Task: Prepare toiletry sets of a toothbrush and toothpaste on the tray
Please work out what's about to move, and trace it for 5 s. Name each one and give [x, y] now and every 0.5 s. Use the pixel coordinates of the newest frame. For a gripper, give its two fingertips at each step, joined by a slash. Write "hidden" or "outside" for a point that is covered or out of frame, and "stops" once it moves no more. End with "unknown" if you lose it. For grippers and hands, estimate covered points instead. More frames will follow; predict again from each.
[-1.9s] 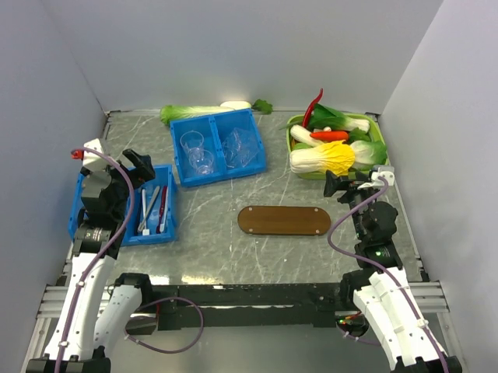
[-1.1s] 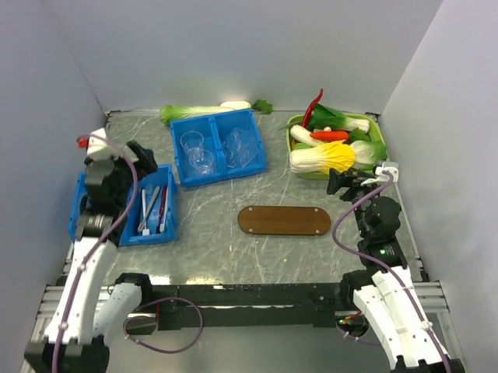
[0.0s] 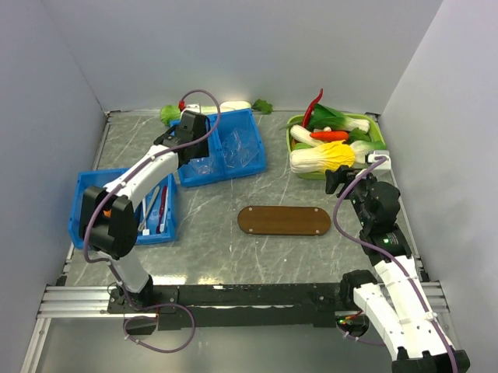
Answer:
clear plastic cup: [202, 162] [202, 162] [202, 162] [202, 162] [202, 162] [203, 156] [220, 161] [245, 180] [254, 191] [256, 193] [257, 195]
robot's left gripper: [190, 152]/[202, 151] [184, 157]/[193, 156] [187, 161]/[194, 160] [191, 163]/[192, 163] [191, 162]/[191, 162] [184, 150]/[184, 150] [208, 152]/[208, 152] [242, 176]/[242, 176] [247, 181]/[247, 181] stops
robot's right gripper: [328, 170]/[349, 170] [326, 172]/[347, 172] [326, 173]/[347, 173] [325, 173]/[346, 173] [324, 173]/[345, 173] [324, 172]/[346, 172] [313, 170]/[333, 169] [276, 180]/[292, 177] [264, 186]/[277, 182] [263, 184]/[271, 181] [263, 182]/[271, 180]

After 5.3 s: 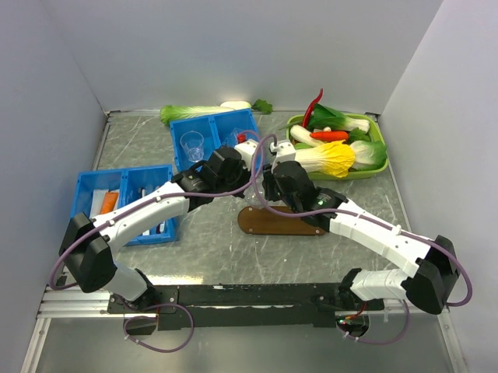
clear plastic cup: [257, 195] [257, 195] [259, 195] [266, 197] [258, 210] [253, 215] stops
robot's left gripper: [249, 184]/[249, 184] [249, 184]/[249, 184] [238, 176]/[258, 188] [215, 158]/[240, 168] [175, 143]/[203, 145] stops
robot's right gripper: [263, 183]/[270, 181] [265, 184]/[268, 183] [270, 184]/[270, 184] [288, 183]/[288, 183] [266, 199]/[266, 199] [263, 204]/[263, 204] [264, 204]/[264, 204] [264, 204]/[264, 204] [263, 204]/[263, 204] [264, 203]/[264, 203] [260, 204]/[267, 201]

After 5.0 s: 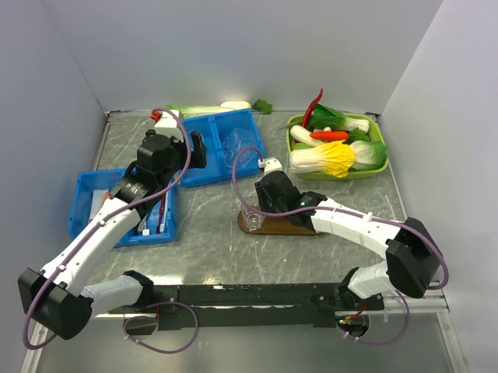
robot's left gripper: [177, 146]/[205, 147] [177, 146]/[205, 147] [180, 145]/[207, 147] [218, 147]/[239, 159] [235, 142]/[252, 154] [235, 144]/[250, 155] [237, 149]/[249, 157] [239, 148]/[250, 156] [239, 148]/[246, 153] stops
robot's right gripper: [260, 204]/[267, 201] [254, 205]/[272, 199] [254, 199]/[274, 192] [277, 186]/[295, 179] [283, 198]/[299, 189] [288, 197]/[305, 187] stops

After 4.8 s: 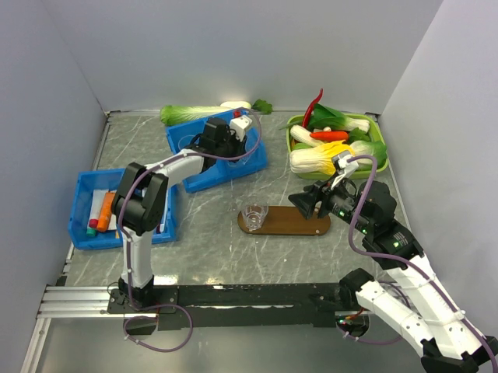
clear textured toothbrush holder: [240, 148] [238, 148] [242, 151] [250, 166] [264, 190] [271, 203] [271, 203] [271, 202] [270, 196] [281, 186] [280, 187]
robot's left gripper: [242, 150]/[245, 153] [242, 147]/[245, 150] [245, 136]/[248, 139] [257, 159]/[260, 164] [264, 203]/[265, 208] [265, 208]/[267, 213] [266, 208]/[267, 213] [266, 208]/[267, 213] [266, 208]/[268, 212] [258, 185]/[270, 213] [243, 174]/[258, 190]
robot's right gripper: [289, 195]/[304, 187] [292, 194]/[306, 187] [299, 193]/[313, 187] [300, 182]/[313, 177] [286, 177]/[297, 173] [267, 185]/[277, 182] [260, 188]/[271, 186] [256, 189]/[266, 187] [256, 189]/[256, 189] [277, 181]/[277, 181] [283, 183]/[283, 183]

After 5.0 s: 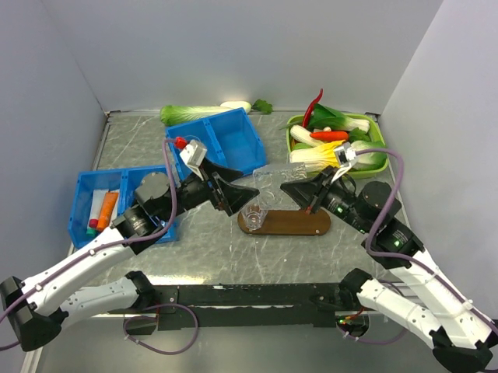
clear textured toothbrush holder: [280, 186] [273, 192] [269, 197] [264, 198] [258, 195] [251, 191] [252, 188] [256, 184] [274, 179] [292, 199] [298, 213]
robot's left gripper: [243, 174]/[258, 190] [256, 182]/[263, 189] [261, 190]/[261, 190] [247, 185]/[247, 185] [245, 185]/[245, 185] [247, 186]/[247, 186] [246, 186]/[246, 186] [247, 179]/[254, 181] [231, 165]/[251, 174] [195, 148]/[221, 153] [186, 149]/[213, 153]
robot's right gripper: [283, 183]/[283, 183] [279, 191]/[279, 191] [279, 191]/[279, 191] [277, 192]/[286, 186] [271, 190]/[284, 183] [264, 193]/[277, 187] [263, 193]/[265, 192] [268, 190]/[270, 189] [288, 185]/[291, 185] [321, 195]/[324, 195] [309, 216]/[312, 216]

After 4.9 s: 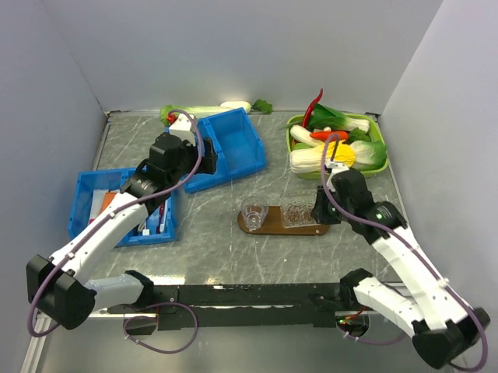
clear textured toothbrush holder: [300, 212] [294, 215] [292, 214] [289, 214] stops
robot's right gripper: [312, 214]/[316, 214] [305, 218]/[308, 218] [303, 218]/[306, 218] [300, 219]/[303, 219] [298, 219]/[301, 219] [297, 217]/[300, 218] stops

